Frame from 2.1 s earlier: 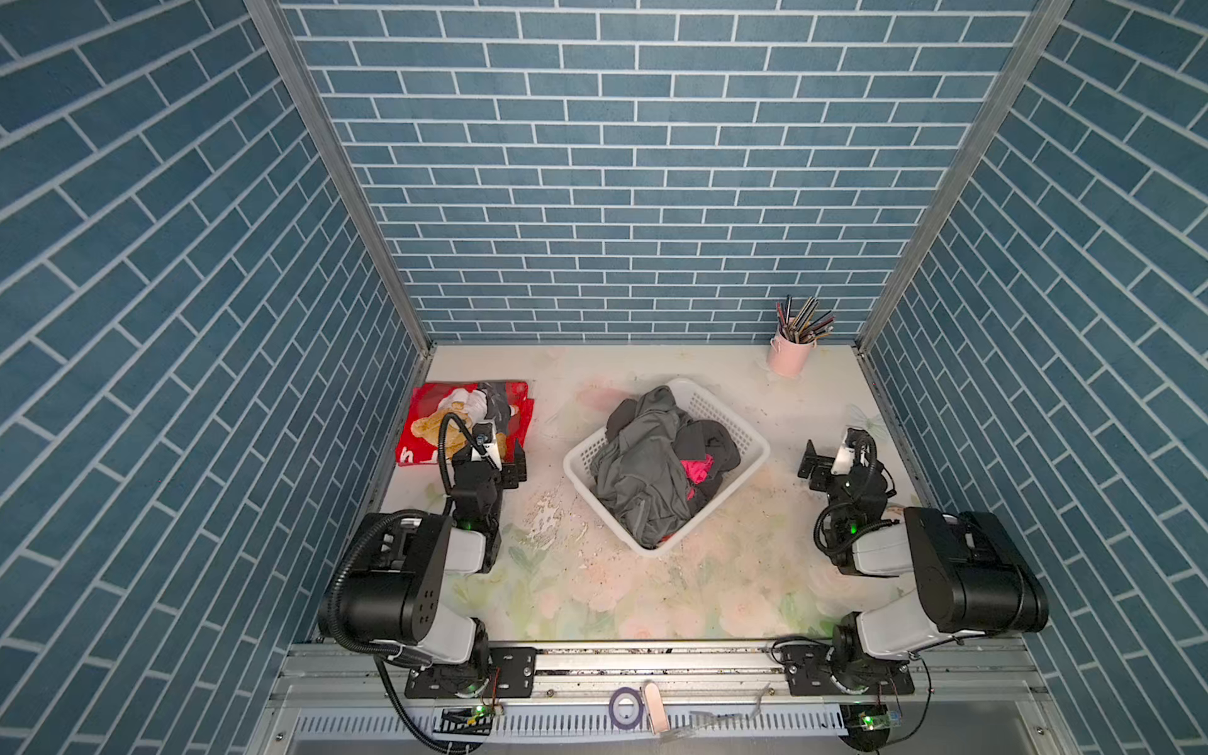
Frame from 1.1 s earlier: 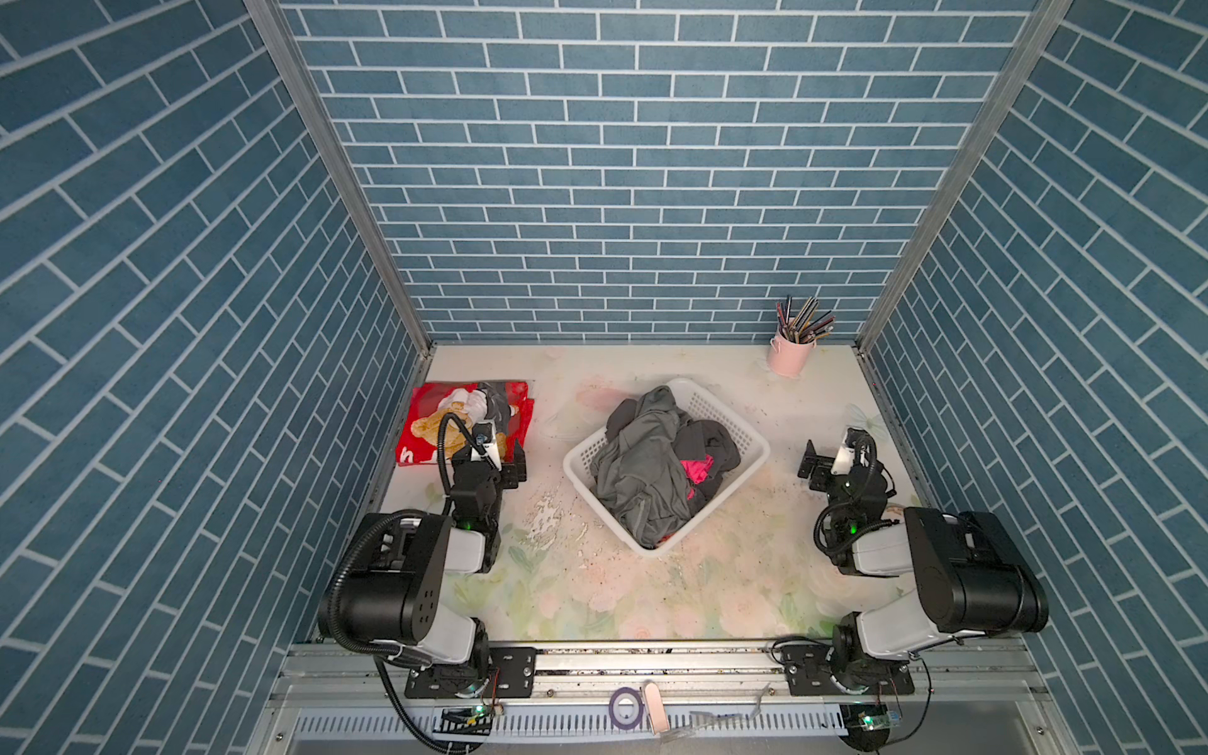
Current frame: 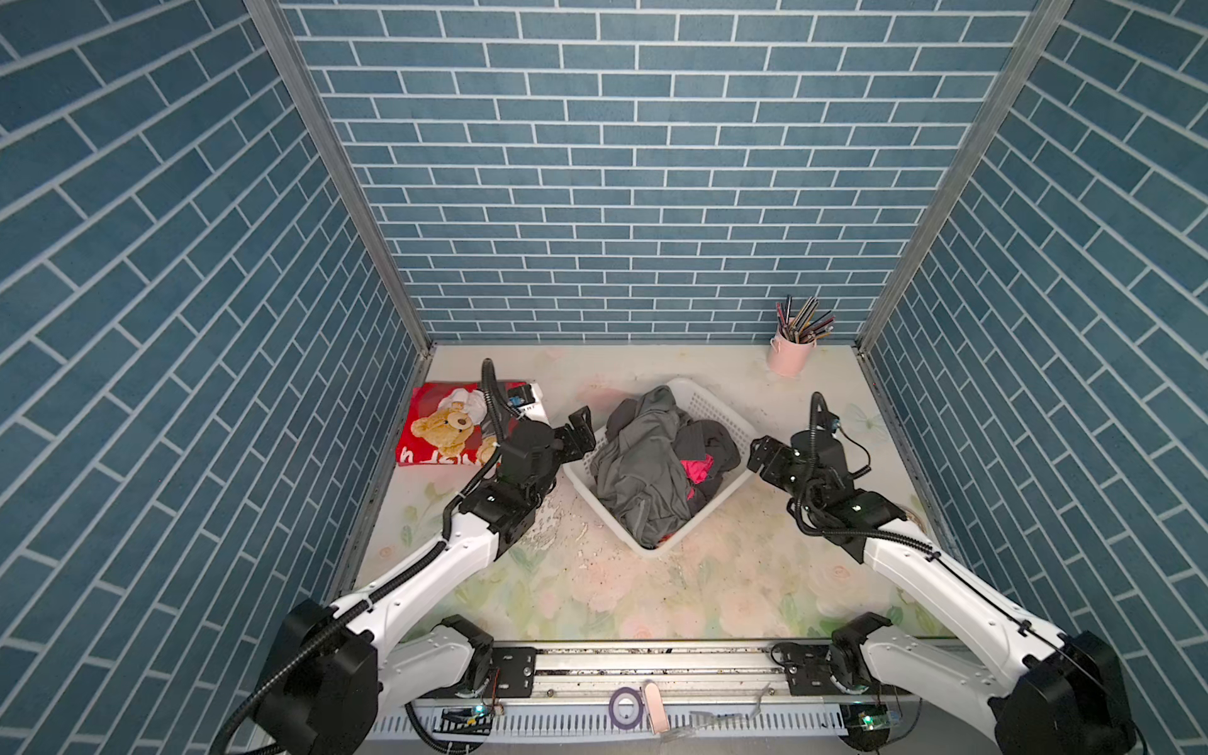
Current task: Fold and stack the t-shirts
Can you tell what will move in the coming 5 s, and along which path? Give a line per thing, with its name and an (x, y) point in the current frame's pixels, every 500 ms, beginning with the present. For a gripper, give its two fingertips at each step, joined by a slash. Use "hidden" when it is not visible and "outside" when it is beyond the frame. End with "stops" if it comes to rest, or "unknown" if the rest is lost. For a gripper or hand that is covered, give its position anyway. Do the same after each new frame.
white plastic laundry basket: (666, 464) (683, 467) (708, 471) (712, 472) (712, 472) (741, 465) (773, 444) (806, 438) (839, 433) (871, 428) (877, 425)
gray t-shirt: (644, 472) (666, 477) (700, 486) (704, 487) (704, 487) (736, 486) (769, 467) (800, 458) (830, 450) (859, 443) (866, 439)
dark charcoal garment: (687, 444) (699, 444) (717, 445) (719, 445) (719, 445) (739, 432) (763, 416) (791, 410) (820, 406) (848, 402) (854, 399)
bright pink garment: (697, 472) (715, 470) (742, 467) (746, 466) (746, 466) hidden (797, 421) (824, 419) (856, 416) (886, 413) (894, 410)
robot's left gripper: (551, 420)/(588, 410) (569, 441)/(606, 433) (576, 443)/(613, 436) (580, 455)/(615, 448) (566, 468)/(596, 457) (570, 467)/(600, 456) (576, 466)/(606, 455) (582, 463)/(613, 453) (590, 455)/(622, 445) (599, 428)/(633, 419) (605, 421)/(639, 411)
robot's right gripper: (754, 443)/(790, 464) (731, 469)/(747, 478) (782, 439)/(798, 444) (688, 383)/(723, 386) (644, 435)/(674, 433) (681, 448)/(697, 443) (714, 447)/(721, 443) (758, 441)/(765, 438) (783, 418)/(790, 415) (802, 413)/(808, 411) (808, 407)/(814, 405)

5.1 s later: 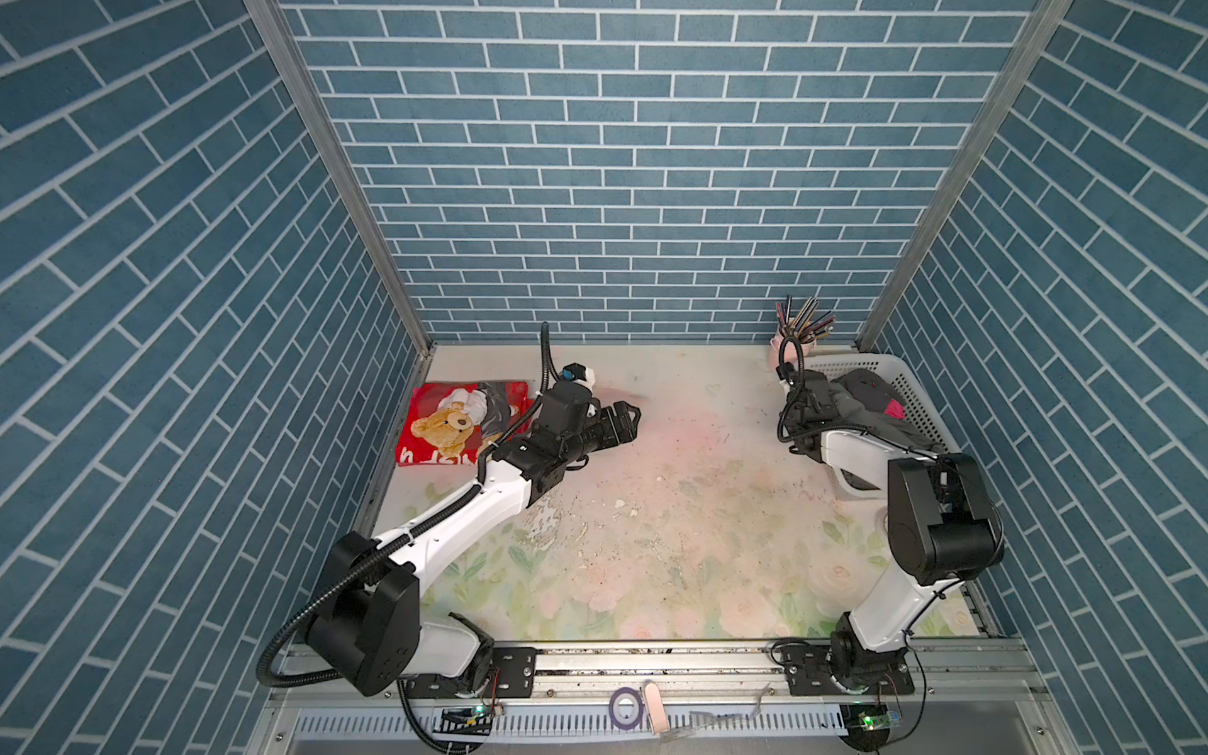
gray t-shirt: (866, 438) (868, 436) (869, 435) (869, 419) (821, 351) (646, 364) (630, 449) (632, 449) (663, 421) (661, 424) (635, 442)
dark charcoal garment: (855, 398) (855, 400) (850, 406) (845, 414) (842, 422) (845, 416) stops
bright pink garment: (895, 410) (895, 410) hidden hidden (893, 453) stops
robot's left gripper: (605, 421)/(639, 411) (619, 403)/(656, 396) (681, 414)/(720, 418) (675, 418)/(715, 425) (645, 390)/(687, 394) (533, 377)/(572, 365) (545, 409)/(581, 397) (554, 424)/(588, 411) (574, 432)/(607, 420) (564, 420)/(597, 407) (551, 425)/(582, 410)
robot's right gripper: (807, 407)/(813, 405) (797, 368)/(842, 365) (879, 425)/(916, 447) (886, 399)/(887, 399) (825, 259)/(825, 259) (697, 308)/(720, 310) (684, 437)/(716, 436) (651, 462)/(663, 460) (672, 378)/(672, 378) (654, 331)/(654, 331) (661, 440)/(690, 437)

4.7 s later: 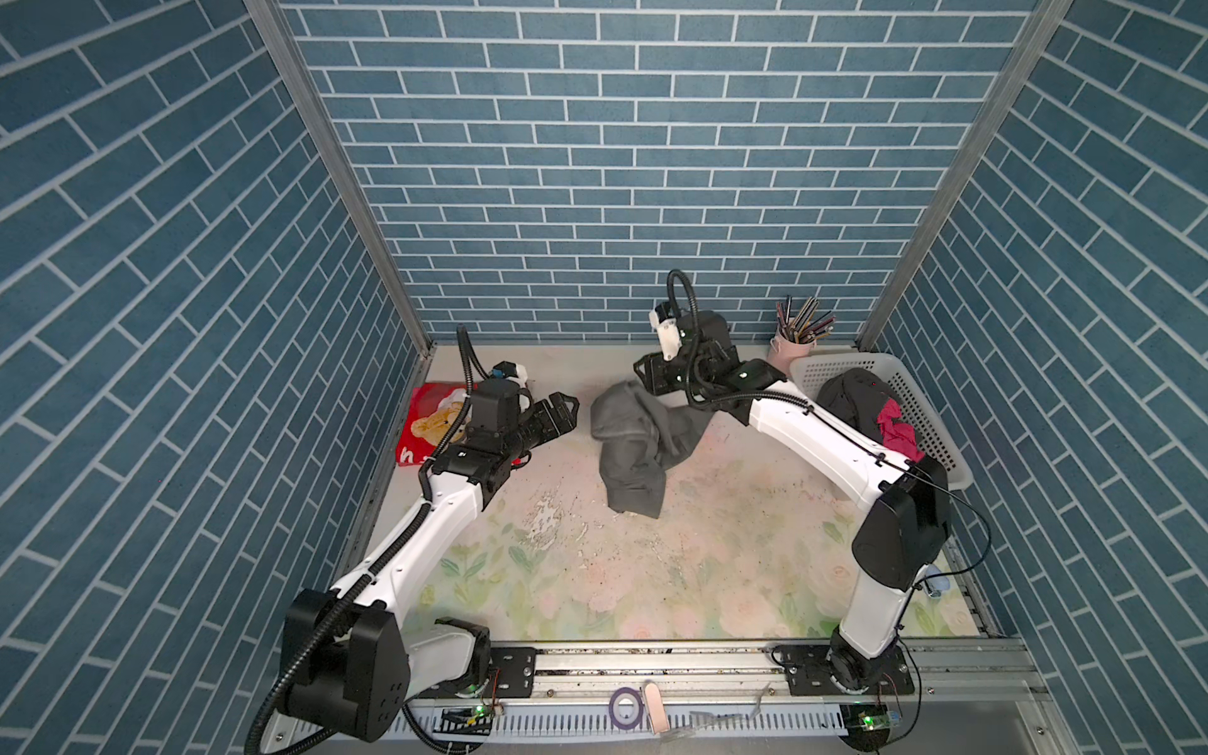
gray t-shirt: (646, 438) (633, 442) (650, 433) (666, 423) (663, 444) (648, 463) stops
robot's left gripper: (546, 416)/(578, 401) (555, 431)/(585, 415) (562, 431)/(592, 416) (572, 410)/(603, 397) (562, 397)/(593, 384) (529, 411)/(558, 392) (576, 432)/(605, 417) (634, 460)/(663, 442) (657, 471)/(678, 445) (671, 484)/(686, 462) (678, 471)/(678, 470)
robot's right gripper: (635, 367)/(654, 363) (666, 447)/(692, 447) (660, 436)/(660, 436) (719, 331)/(719, 331) (664, 273)/(665, 272) (605, 408)/(622, 406) (698, 436)/(727, 441) (700, 460)/(714, 464) (704, 459)/(704, 459) (707, 439)/(707, 439) (710, 440)/(710, 440)

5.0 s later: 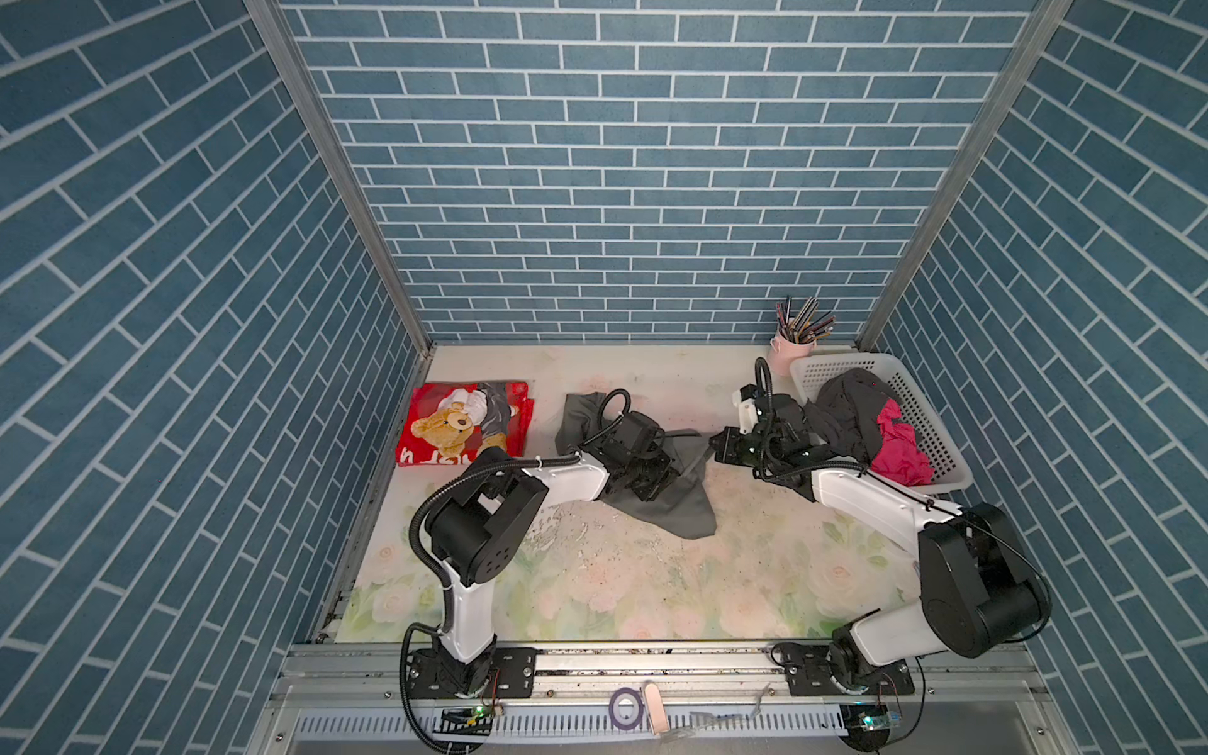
gray t-shirt: (640, 466) (644, 419) (630, 418) (606, 429) (619, 403) (643, 407) (655, 426) stops
robot's left gripper: (678, 472)/(678, 471) (674, 319)/(675, 318) (622, 317)/(623, 317) (524, 404)/(525, 404) (526, 390)/(527, 390) (524, 350)/(525, 349) (540, 446)/(540, 446) (520, 441)/(542, 416) (597, 455)/(628, 448) (598, 469)/(605, 470) (605, 429)/(606, 429)
robot's right gripper: (710, 440)/(710, 440) (725, 381)/(725, 381) (722, 368)/(727, 369) (667, 464)/(689, 468) (664, 442)/(665, 442) (743, 366)/(744, 366) (726, 476)/(750, 480) (693, 453)/(727, 456) (700, 461)/(734, 466) stops

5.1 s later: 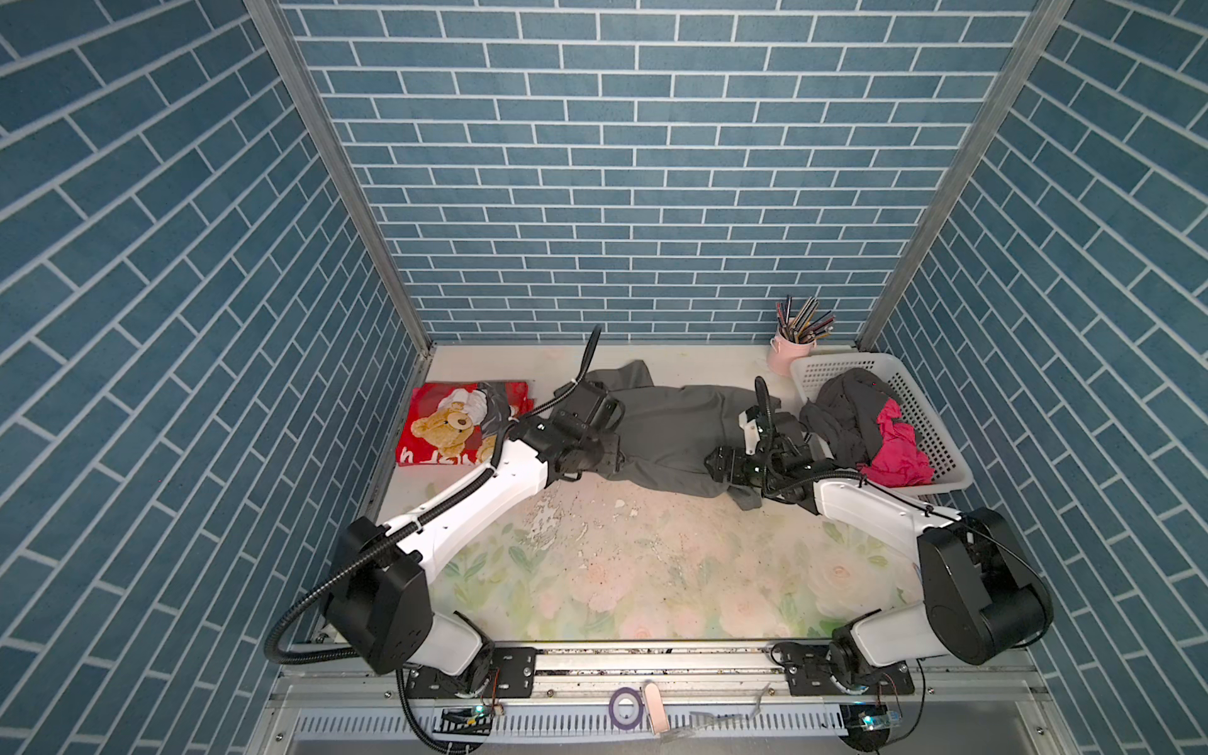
gray t-shirt: (655, 432) (653, 440) (650, 443) (649, 444) (651, 436) (657, 396) (661, 345) (638, 470) (651, 448) stops
robot's left gripper: (605, 454)/(606, 454) (590, 511)/(619, 510) (572, 473)/(610, 469) (535, 520)/(569, 509) (566, 508)/(566, 508) (555, 354)/(556, 354) (465, 223)/(466, 223) (559, 352)/(560, 352) (570, 347)/(591, 336) (565, 398)/(596, 381) (579, 471)/(608, 454)
robot's right gripper: (706, 460)/(740, 467) (709, 460)/(743, 468) (724, 487)/(761, 495) (740, 506)/(752, 509) (741, 478)/(741, 478) (773, 381)/(773, 381) (877, 257)/(877, 257) (753, 369)/(754, 369) (738, 358)/(767, 363) (733, 433)/(768, 440) (719, 462)/(751, 472)

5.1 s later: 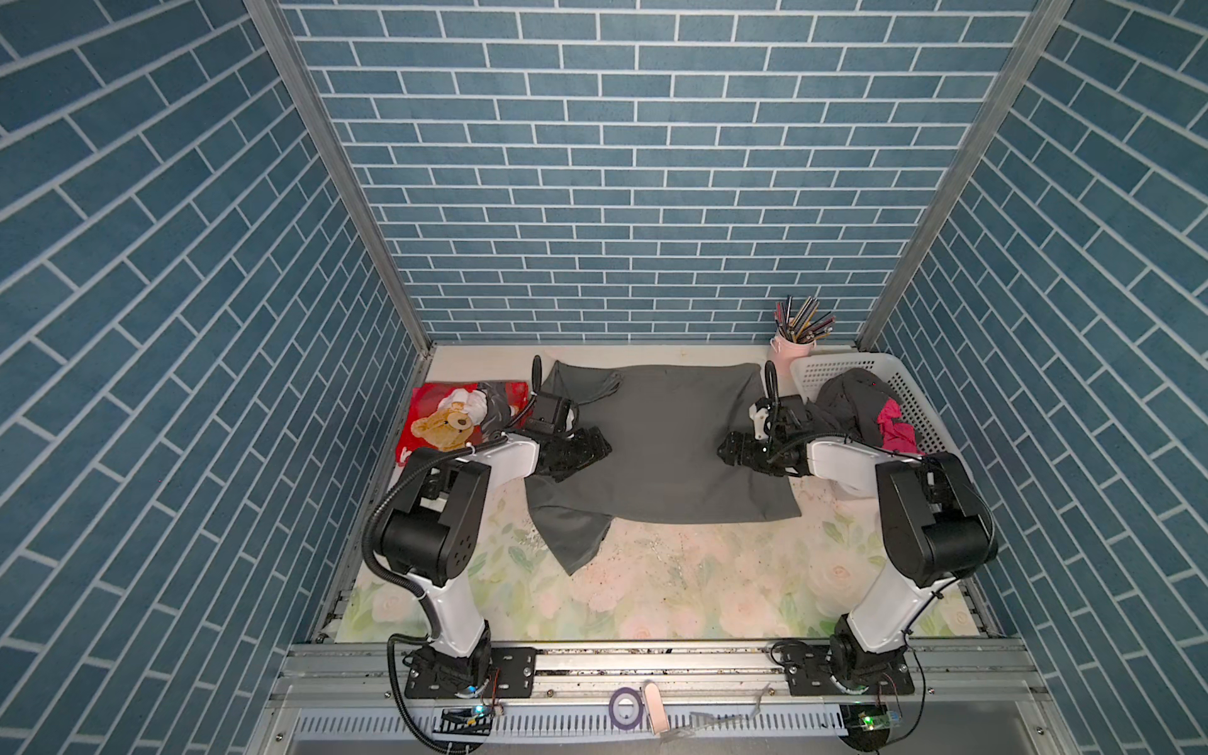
robot's left gripper: (582, 465)/(611, 448) (585, 436)/(613, 419) (555, 422)/(593, 411) (572, 455)/(604, 441) (589, 467)/(622, 456) (599, 456)/(631, 445) (608, 456)/(639, 445) (613, 456)/(644, 445) (615, 455)/(646, 444) (615, 455)/(646, 444) (575, 444)/(608, 430)
robot's right gripper: (720, 450)/(751, 461) (724, 422)/(755, 433) (754, 467)/(791, 486) (771, 503)/(797, 527) (775, 504)/(781, 511) (756, 468)/(767, 478) (763, 455)/(782, 471) (770, 495)/(785, 506) (759, 489)/(776, 500) (772, 496)/(773, 497) (770, 472)/(771, 472)

